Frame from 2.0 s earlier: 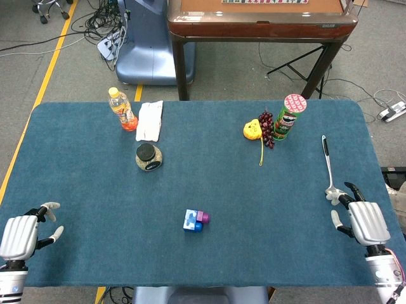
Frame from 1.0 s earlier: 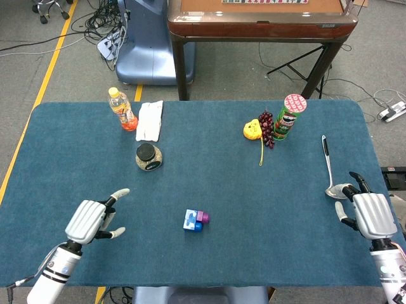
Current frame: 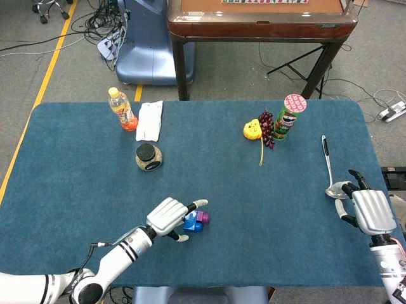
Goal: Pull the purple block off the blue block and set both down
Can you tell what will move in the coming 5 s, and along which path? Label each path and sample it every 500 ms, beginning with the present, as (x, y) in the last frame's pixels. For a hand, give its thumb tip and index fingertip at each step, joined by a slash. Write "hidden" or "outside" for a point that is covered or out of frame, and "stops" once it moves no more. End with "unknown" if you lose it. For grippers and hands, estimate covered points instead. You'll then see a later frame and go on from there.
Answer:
blue block: (192, 221) (192, 221) (192, 221) (192, 221) (193, 221) (194, 221) (194, 220) (191, 217) (183, 210) (182, 198) (188, 187)
purple block: (202, 217) (202, 217) (202, 217) (202, 217) (203, 217) (204, 217) (205, 216) (201, 212) (192, 205) (191, 190) (196, 178)
left robot hand: (188, 237)/(207, 201) (193, 237)/(213, 203) (186, 234)/(202, 203) (185, 233)/(198, 207) (187, 232)/(199, 208) (189, 232)/(199, 209) (190, 231)/(200, 208) (188, 228)/(195, 205) (181, 222)/(186, 198) (182, 210)/(184, 184) (188, 200)/(189, 172)
right robot hand: (338, 200)/(331, 189) (337, 201)/(330, 190) (332, 203)/(325, 192) (331, 203)/(324, 193) (330, 204)/(323, 194) (329, 205)/(323, 195) (327, 205)/(320, 194) (317, 202)/(311, 190) (283, 200)/(279, 183) (250, 191)/(247, 174) (226, 183)/(222, 166)

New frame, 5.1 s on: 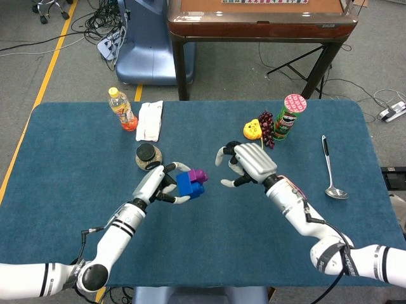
blue block: (189, 186) (190, 185) (191, 185) (191, 185) (191, 185) (193, 186) (194, 188) (196, 190) (197, 191) (196, 192) (193, 194)
purple block: (197, 176) (199, 175) (199, 175) (199, 175) (200, 175) (201, 176) (202, 178) (203, 179) (204, 181) (205, 181) (210, 182)
left robot hand: (189, 198)/(190, 170) (190, 197)/(191, 169) (191, 198)/(191, 170) (191, 197)/(191, 169) (191, 198)/(192, 169) (193, 199)/(193, 171) (194, 200)/(195, 172) (195, 202)/(196, 174) (195, 203)/(196, 175) (195, 204)/(196, 176) (192, 205)/(194, 179)
right robot hand: (222, 182)/(217, 165) (214, 180)/(209, 162) (210, 179)/(204, 158) (211, 181)/(204, 160) (209, 181)/(204, 164) (208, 182)/(203, 167) (206, 183)/(202, 169) (205, 184)/(201, 171) (205, 186)/(202, 173) (205, 186)/(203, 174) (210, 186)/(208, 174)

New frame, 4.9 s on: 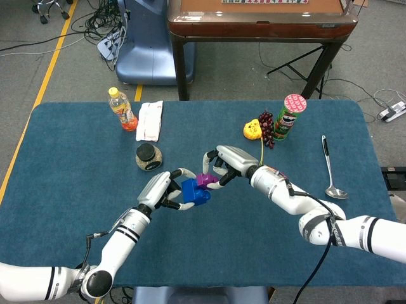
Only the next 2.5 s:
blue block: (195, 193) (187, 197) (179, 201) (175, 203) stops
purple block: (207, 181) (221, 184) (234, 186) (228, 193) (218, 206) (215, 210)
left robot hand: (193, 205)/(195, 177) (186, 209)/(189, 184) (178, 212)/(182, 188) (166, 212)/(169, 172) (123, 198)/(120, 157) (81, 203)/(74, 166)
right robot hand: (207, 186)/(206, 173) (221, 189)/(219, 177) (236, 190)/(233, 179) (244, 189)/(229, 152) (268, 180)/(255, 143) (324, 190)/(316, 152)

